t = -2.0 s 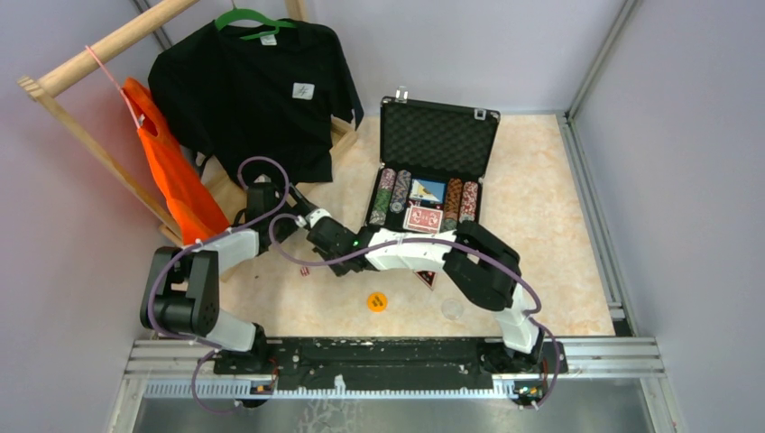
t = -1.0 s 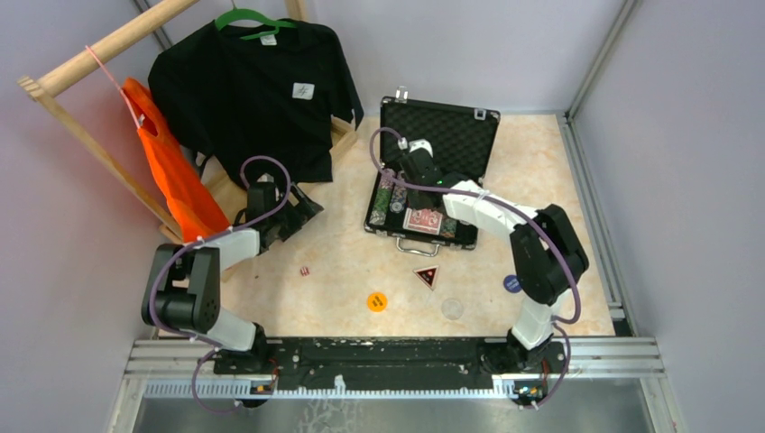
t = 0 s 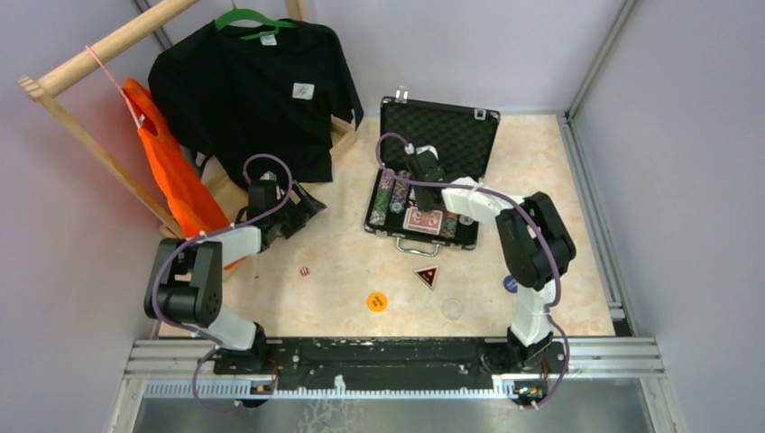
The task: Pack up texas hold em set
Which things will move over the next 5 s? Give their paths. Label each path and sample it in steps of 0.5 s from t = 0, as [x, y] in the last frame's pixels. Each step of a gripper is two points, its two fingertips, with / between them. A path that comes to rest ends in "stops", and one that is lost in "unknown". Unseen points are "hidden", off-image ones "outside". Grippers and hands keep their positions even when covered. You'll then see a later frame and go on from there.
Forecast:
robot's left gripper: [304, 223]/[324, 206] [305, 223]/[324, 206] [304, 228]/[326, 212] [299, 262]/[325, 244] [294, 279]/[317, 265] [297, 271]/[313, 263] [302, 270]/[317, 263] [308, 271]/[317, 267] [317, 263]/[317, 263] [356, 210]/[358, 210] [408, 190]/[410, 190]
robot's right gripper: [427, 205]/[429, 204] [418, 203]/[433, 199] [415, 205]/[422, 203] [409, 223]/[415, 221] [398, 227]/[405, 225] [398, 227]/[404, 225] [398, 227]/[404, 225] [398, 228]/[404, 226] [401, 228]/[407, 226] [451, 194]/[459, 194] [474, 199]/[483, 200]

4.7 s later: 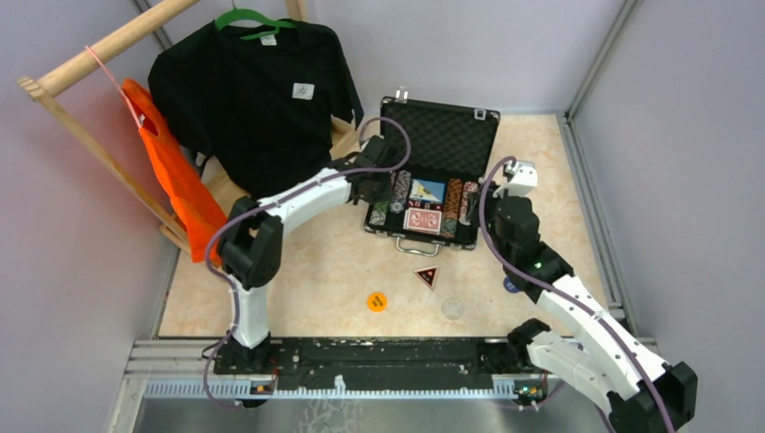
robot's left gripper: [387, 198]/[389, 198] [420, 193]/[423, 193] [423, 201]/[426, 201] [417, 201]/[431, 201] [399, 192]/[428, 195] [332, 177]/[362, 169] [309, 217]/[336, 206] [313, 216]/[340, 206] [315, 219]/[342, 209] [317, 222]/[344, 212] [319, 224]/[346, 214]
robot's right gripper: [470, 192]/[479, 193] [474, 200]/[483, 201] [473, 202]/[482, 203] [472, 202]/[480, 203] [463, 209]/[474, 210] [417, 237]/[448, 232] [407, 239]/[443, 237] [412, 252]/[443, 256] [397, 262]/[428, 264] [404, 263]/[436, 268] [410, 264]/[438, 270]

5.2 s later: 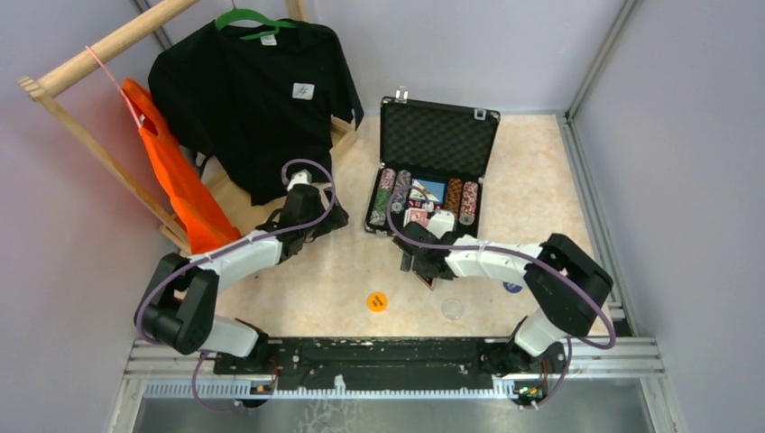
robot's right gripper: [412, 264]/[440, 269] [409, 268]/[437, 272] [410, 270]/[438, 274] [411, 271]/[437, 274] [414, 272]/[436, 274] [415, 272]/[436, 273] [412, 263]/[433, 264] [411, 228]/[432, 229] [416, 213]/[437, 214] [410, 214]/[440, 214] [420, 223]/[452, 222]

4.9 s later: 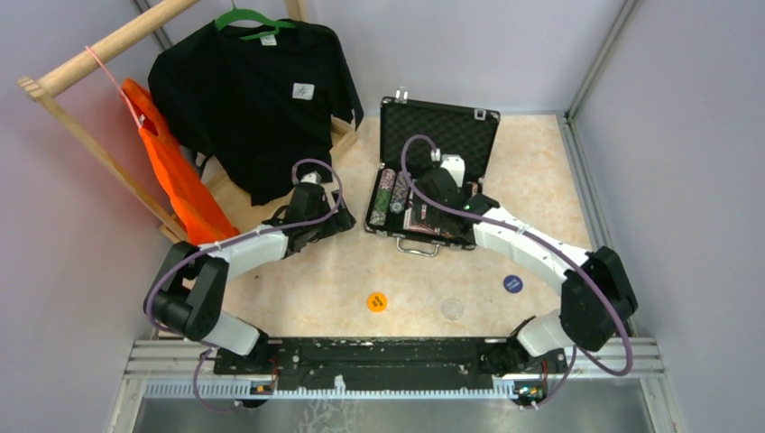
robot's right gripper: [418, 214]/[450, 215] [436, 283]/[469, 283] [435, 302]/[467, 301] [434, 306]/[462, 305] [435, 310]/[461, 309] [439, 310]/[460, 309] [442, 309]/[460, 309] [439, 301]/[457, 301] [432, 270]/[449, 269] [419, 230]/[435, 229] [422, 202]/[437, 200]

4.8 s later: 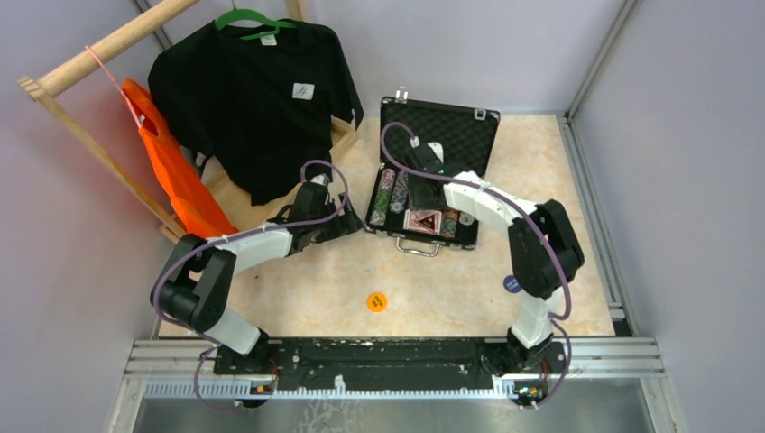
blue round blind button: [513, 283] [513, 283] [513, 283] [513, 283] [513, 283] [513, 283] [513, 283] [509, 282] [506, 281] [499, 283] [495, 281]
robot's right gripper: [419, 206]/[435, 205] [423, 193]/[438, 191] [421, 191]/[436, 189] [414, 190]/[441, 187] [416, 189]/[447, 187] [457, 221]/[491, 227] [485, 257]/[513, 268] [498, 260]/[525, 276] [496, 273]/[521, 291] [497, 272]/[517, 286] [484, 272]/[505, 285]

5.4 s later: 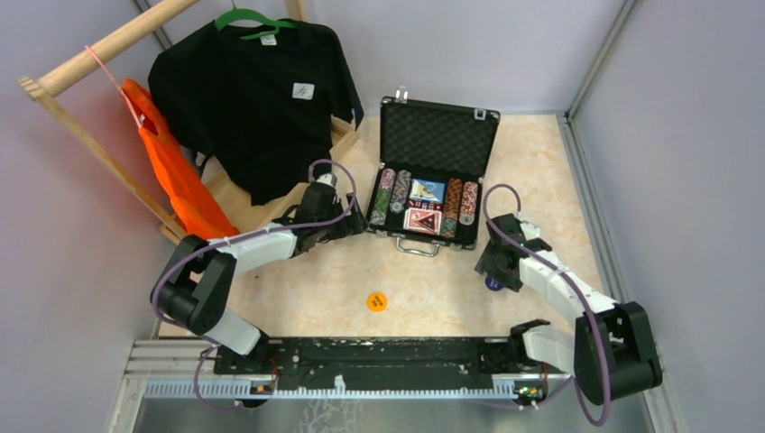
blue round blind button: [495, 281] [492, 278] [489, 274] [483, 274] [462, 288] [452, 295] [452, 295] [452, 295] [452, 295] hidden hidden
robot's right gripper: [483, 274]/[504, 285] [486, 275]/[502, 283] [484, 274]/[498, 281] [481, 263]/[495, 269] [470, 235]/[484, 239] [439, 240]/[466, 243] [437, 286]/[468, 284] [440, 293]/[466, 291] [434, 295]/[459, 294] stops

